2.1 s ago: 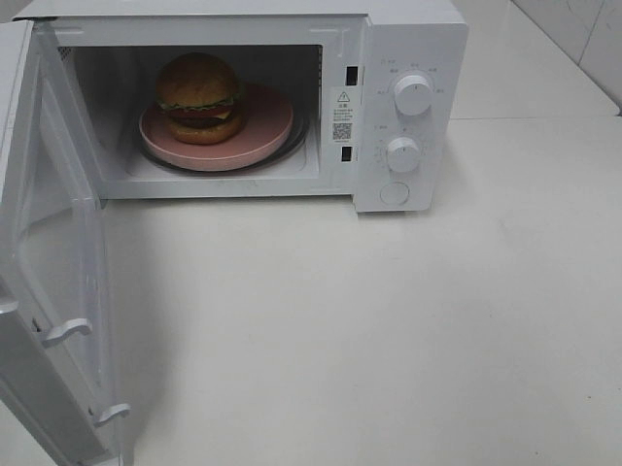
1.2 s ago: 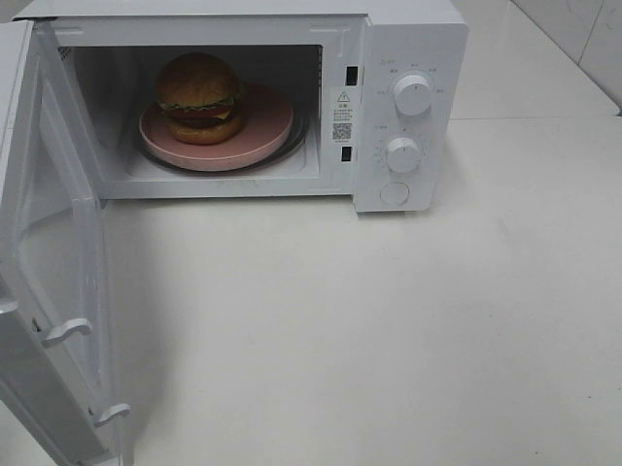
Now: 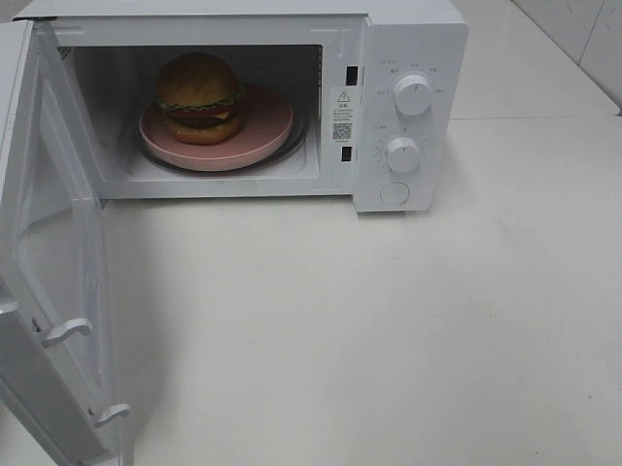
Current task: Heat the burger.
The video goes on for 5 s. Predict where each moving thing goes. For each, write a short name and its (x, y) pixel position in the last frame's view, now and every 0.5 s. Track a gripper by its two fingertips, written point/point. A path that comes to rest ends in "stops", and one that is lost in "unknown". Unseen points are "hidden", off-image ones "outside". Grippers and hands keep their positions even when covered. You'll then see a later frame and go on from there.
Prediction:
white microwave door: (51, 250) (51, 250) (78, 241) (119, 223) (151, 201) (178, 175) (195, 150) (198, 134) (199, 124) stops
left gripper: outside outside (10, 200)/(15, 225) (61, 205)/(65, 218) (131, 205)/(135, 214) (204, 185)/(208, 193) (256, 137)/(259, 145) (291, 106)/(296, 113) (333, 88)/(337, 95) (346, 117)/(351, 122) (346, 205)/(351, 209)

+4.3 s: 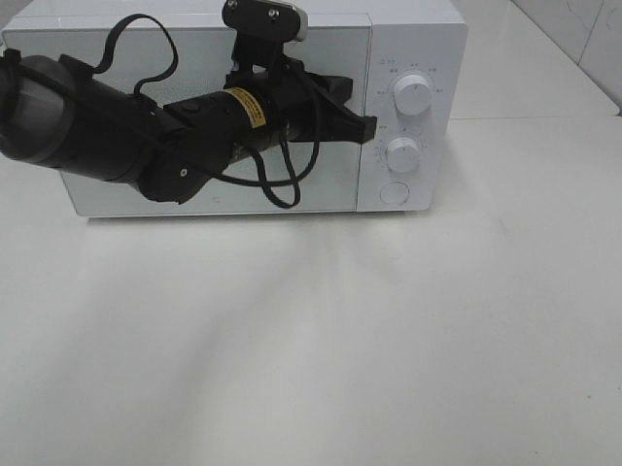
left gripper: (346, 82)/(351, 87) (346, 170)/(351, 174) (346, 258)/(352, 261) (290, 328)/(295, 332) (133, 255)/(141, 259) (8, 197)/(17, 201) outside outside outside outside outside

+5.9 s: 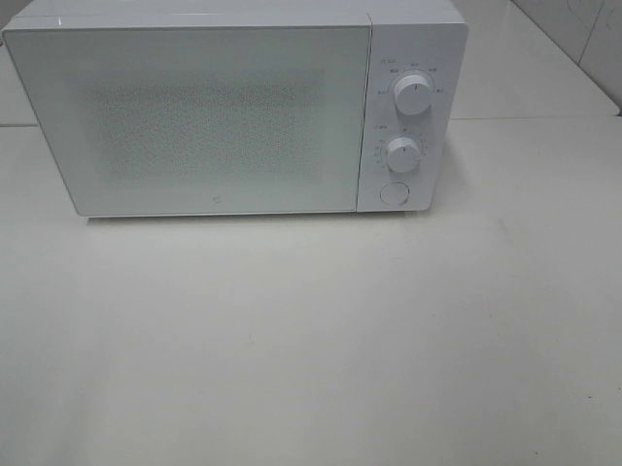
right gripper: outside outside outside outside outside (577, 95)/(610, 93) (534, 133)/(583, 135) (491, 171)/(556, 177) (444, 187)/(514, 193) (403, 162)/(465, 166) (382, 137)/(440, 140)

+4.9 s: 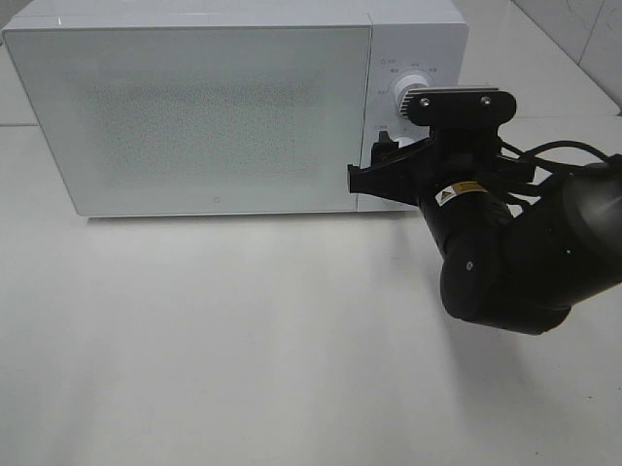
right gripper: (384, 136)/(442, 139) (377, 142)/(432, 144) (373, 148)/(428, 149) (377, 150)/(423, 151) (386, 150)/(419, 151) (389, 148)/(416, 157) (398, 141)/(407, 167) (405, 139)/(398, 169) (405, 139)/(397, 169) (403, 138)/(397, 172) (402, 143)/(407, 200)

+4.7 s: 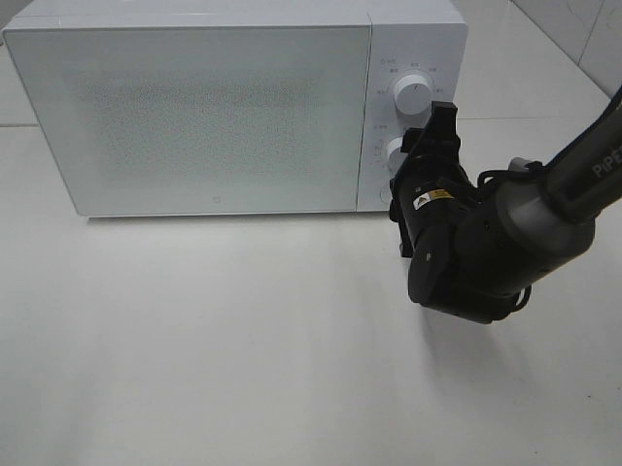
right gripper: (410, 134)/(400, 184) (396, 149)/(412, 211) (372, 192)/(403, 237) (373, 280)/(372, 237) (461, 299)/(472, 234) (546, 299)/(578, 233) outside outside outside outside outside

